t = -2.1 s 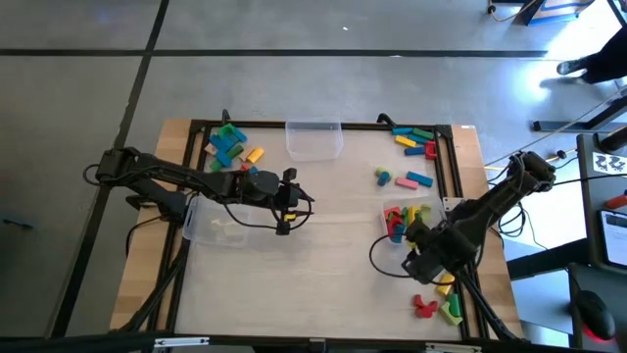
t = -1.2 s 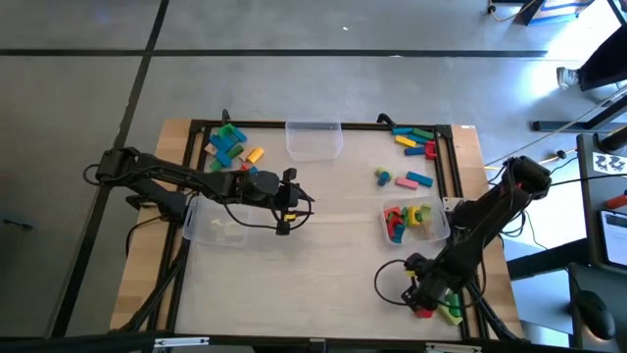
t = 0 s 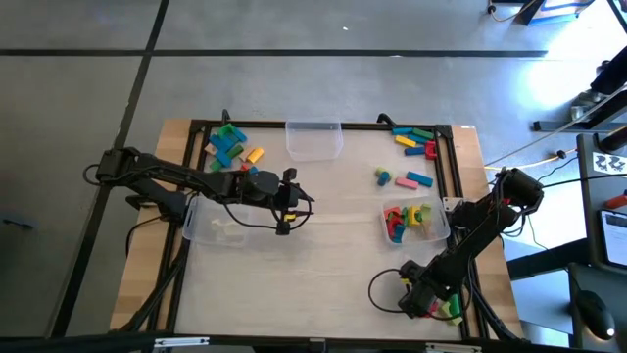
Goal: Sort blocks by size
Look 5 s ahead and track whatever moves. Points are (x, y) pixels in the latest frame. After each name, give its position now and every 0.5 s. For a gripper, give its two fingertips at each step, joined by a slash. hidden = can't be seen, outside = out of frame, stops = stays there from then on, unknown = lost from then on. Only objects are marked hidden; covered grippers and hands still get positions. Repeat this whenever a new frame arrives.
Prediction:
red arch block: (428, 306) (428, 306) (428, 306) (428, 306) hidden hidden hidden hidden (415, 208) stops
robot's right gripper: (415, 304)/(426, 294) (417, 306)/(428, 295) (422, 302)/(427, 297) (423, 299)/(427, 295) (421, 288)/(423, 285) (419, 257)/(421, 254) (405, 224)/(407, 221) (409, 212)/(413, 209) (402, 208)/(413, 199) (404, 174)/(417, 166) (416, 156)/(426, 146)

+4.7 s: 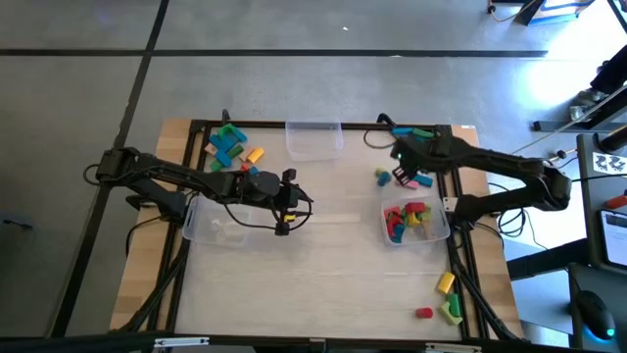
robot's right gripper: (410, 164)/(422, 156) (421, 157)/(430, 147) (423, 156)/(428, 146) (427, 157)/(430, 148) (429, 160)/(431, 151) (430, 159)/(432, 153) (432, 155)/(432, 152) (425, 147)/(426, 144) (406, 151)/(407, 148) (399, 185)/(400, 182) (421, 214)/(422, 211)

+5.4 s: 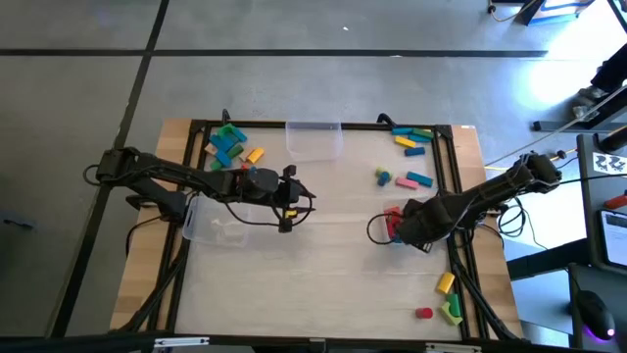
blue arch block: (223, 159) hidden hidden hidden (223, 159) hidden hidden hidden hidden hidden (285, 164)
robot's left gripper: (316, 197)/(315, 208) (315, 193)/(315, 206) (285, 166)/(290, 180) (247, 148)/(257, 160) (238, 139)/(243, 153) (224, 149)/(226, 163) (226, 151)/(223, 164) (220, 154)/(217, 165) (217, 157)/(216, 164) (230, 146)/(232, 154) (271, 163)/(272, 171)
robot's right gripper: (431, 223)/(433, 220) (393, 223)/(402, 210) (364, 212)/(374, 199) (353, 213)/(361, 200) (350, 217)/(358, 203) (347, 220)/(354, 205) (346, 220)/(354, 206) (346, 220)/(354, 206) (346, 220)/(354, 206) (346, 226)/(352, 211) (341, 223)/(347, 207)

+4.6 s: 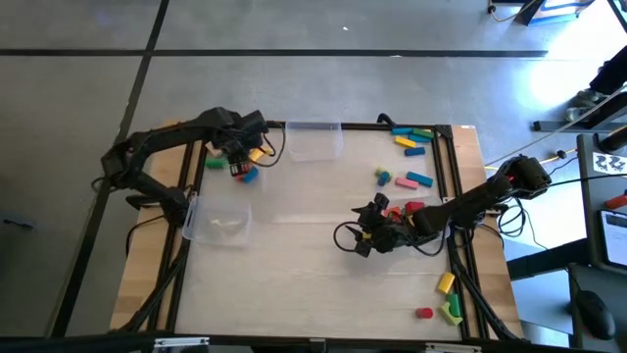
blue arch block: hidden (285, 164) (313, 192) (327, 204) (330, 211) (327, 212) (326, 215) (326, 220) (331, 220) (354, 216) (383, 207)
robot's left gripper: (237, 147)/(238, 155) (281, 165)/(282, 173) (314, 194)/(313, 203) (332, 210)/(332, 219) (335, 212)/(334, 221) (335, 212)/(334, 221) (334, 214)/(334, 222) (333, 215)/(333, 222) (336, 211)/(335, 219) (361, 209)/(360, 217) (390, 198)/(390, 206)
robot's right gripper: (346, 226)/(352, 211) (339, 223)/(345, 207) (334, 211)/(341, 195) (332, 212)/(337, 196) (331, 211)/(334, 202) (329, 216)/(330, 209) (328, 217)/(328, 211) (330, 209)/(331, 207) (350, 203)/(351, 201) (384, 201)/(385, 198) (384, 204)/(385, 201)

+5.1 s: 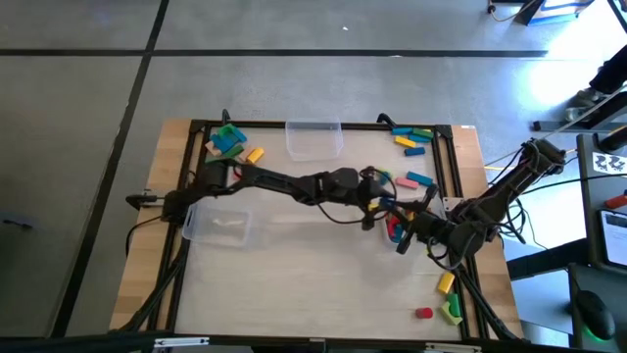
blue arch block: (389, 205) (397, 201) hidden (400, 214) (398, 218) stops
robot's left gripper: (395, 197)/(396, 205) (406, 195)/(406, 205) (402, 193)/(402, 207) (358, 177)/(358, 192) (291, 132)/(295, 147) (236, 99)/(247, 111) (221, 106)/(231, 115) (221, 119)/(230, 128) (215, 121)/(224, 129) (222, 123)/(232, 130) (224, 129)/(234, 136)
robot's right gripper: (384, 204)/(385, 201) (384, 204)/(385, 201) (384, 204)/(385, 202) (382, 208)/(383, 205) (380, 213)/(381, 210) stops

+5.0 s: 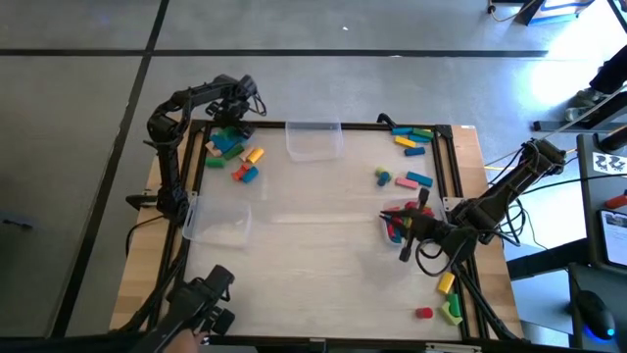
green arch block: (229, 130) hidden hidden hidden (309, 173) (317, 190) (320, 209) (325, 224) stops
green cylinder block: (216, 162) (213, 177) (210, 192) (209, 201) (209, 201) (209, 201) (209, 201) hidden hidden hidden hidden
robot's left gripper: (224, 129)/(234, 136) (226, 135)/(230, 138) (234, 131)/(235, 133) (261, 125)/(262, 127) (297, 148)/(298, 152) (323, 187)/(323, 191) (325, 203)/(324, 207) (329, 218)/(328, 222) stops
robot's right gripper: (380, 217)/(381, 214) (379, 218)/(380, 215) (380, 218)/(381, 215) (379, 222)/(379, 219) (375, 217)/(376, 214) (354, 216)/(356, 208) (332, 218)/(334, 206) (326, 225)/(327, 214) (322, 227)/(323, 215) (322, 224)/(323, 217) (323, 224)/(323, 221)

